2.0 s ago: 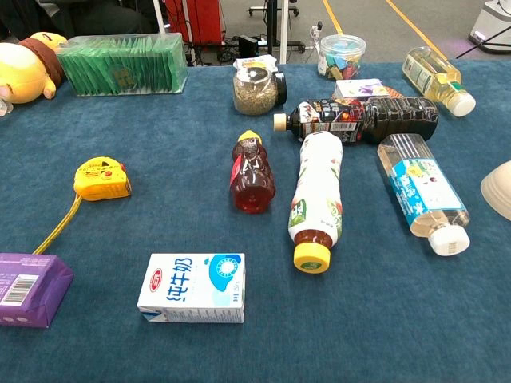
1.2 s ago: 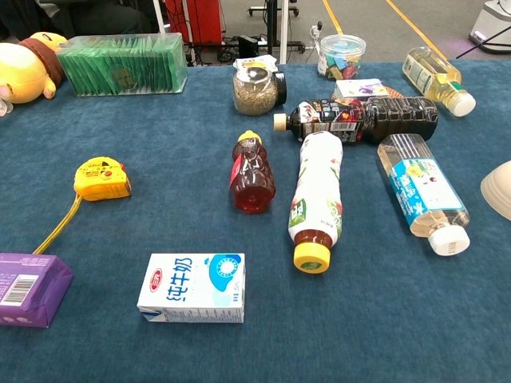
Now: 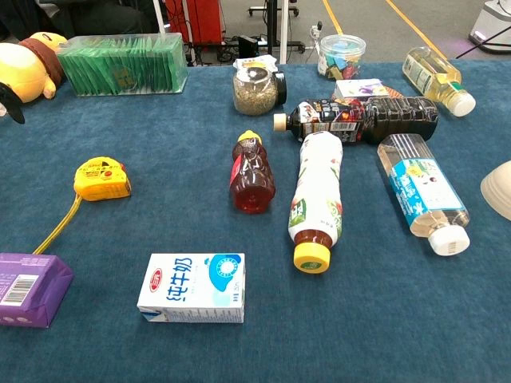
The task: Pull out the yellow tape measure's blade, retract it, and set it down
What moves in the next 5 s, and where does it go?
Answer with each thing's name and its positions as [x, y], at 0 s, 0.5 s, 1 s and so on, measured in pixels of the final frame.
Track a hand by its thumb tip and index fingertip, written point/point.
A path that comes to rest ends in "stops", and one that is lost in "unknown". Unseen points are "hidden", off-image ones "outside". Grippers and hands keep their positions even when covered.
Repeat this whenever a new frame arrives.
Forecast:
yellow tape measure: [102, 179] [102, 179] [102, 179] [102, 179] [101, 180] [105, 161] [152, 123] [204, 104] [256, 104] [282, 105] [298, 105]
left robot hand: [0, 164]/[22, 123] [57, 178]/[84, 142] [77, 189]/[101, 155] [85, 194]/[109, 156] [93, 197]/[111, 161] [97, 178]/[118, 144] [142, 139]/[167, 104] [192, 119]/[220, 84] [244, 119]/[272, 83] [271, 121]/[296, 83] [288, 121]/[310, 84]
right robot hand: outside outside outside outside outside outside outside [457, 132]/[450, 88] [409, 133]/[405, 93] [360, 129]/[363, 91] [340, 129]/[348, 88]

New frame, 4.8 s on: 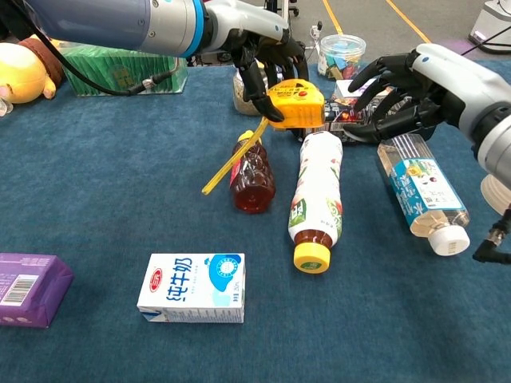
yellow tape measure: [295, 104] [304, 107] [314, 111] [312, 114] [306, 116] [301, 116] [294, 116] [290, 115] [279, 110] [227, 101] [178, 98]
left robot hand: [283, 120]/[307, 83] [294, 123]/[314, 86] [305, 127]/[322, 89] [302, 129]/[320, 92] [298, 130]/[312, 94] [293, 130]/[305, 95] [286, 129]/[298, 94] [282, 129]/[294, 93] [272, 123]/[286, 89] [219, 114]/[237, 81] [168, 111]/[189, 78]
right robot hand: [343, 128]/[349, 90] [334, 131]/[346, 84] [325, 131]/[341, 81] [323, 131]/[340, 84] [328, 128]/[344, 90] [341, 117]/[350, 94] [357, 104]/[360, 95] [363, 102]/[365, 93] [370, 99]/[372, 89] [392, 96]/[393, 84] [416, 87]/[418, 75]

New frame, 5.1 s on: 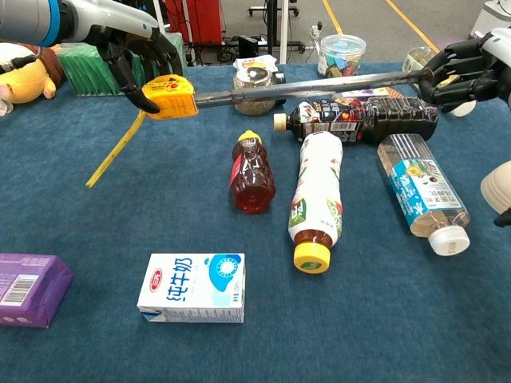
yellow tape measure: [168, 97] [124, 97] [129, 96] [166, 93] [221, 89] [233, 85] [202, 86] [141, 104] [112, 133] [121, 171] [126, 176]
left robot hand: [159, 110]/[180, 77] [114, 111]/[137, 78] [120, 109]/[143, 76] [156, 107]/[179, 73] [212, 104]/[230, 69] [225, 99]/[241, 64] [193, 100]/[214, 66] [130, 118]/[154, 83] [102, 147]/[126, 113] [99, 155]/[119, 117] [35, 133]/[51, 97]
right robot hand: [421, 85]/[423, 73] [439, 83]/[442, 72] [437, 85]/[440, 74] [420, 85]/[423, 74] [394, 86]/[396, 73] [389, 89]/[392, 67] [409, 93]/[413, 50] [440, 91]/[435, 62] [462, 93]/[453, 67] [480, 94]/[469, 68] [500, 101]/[487, 77]

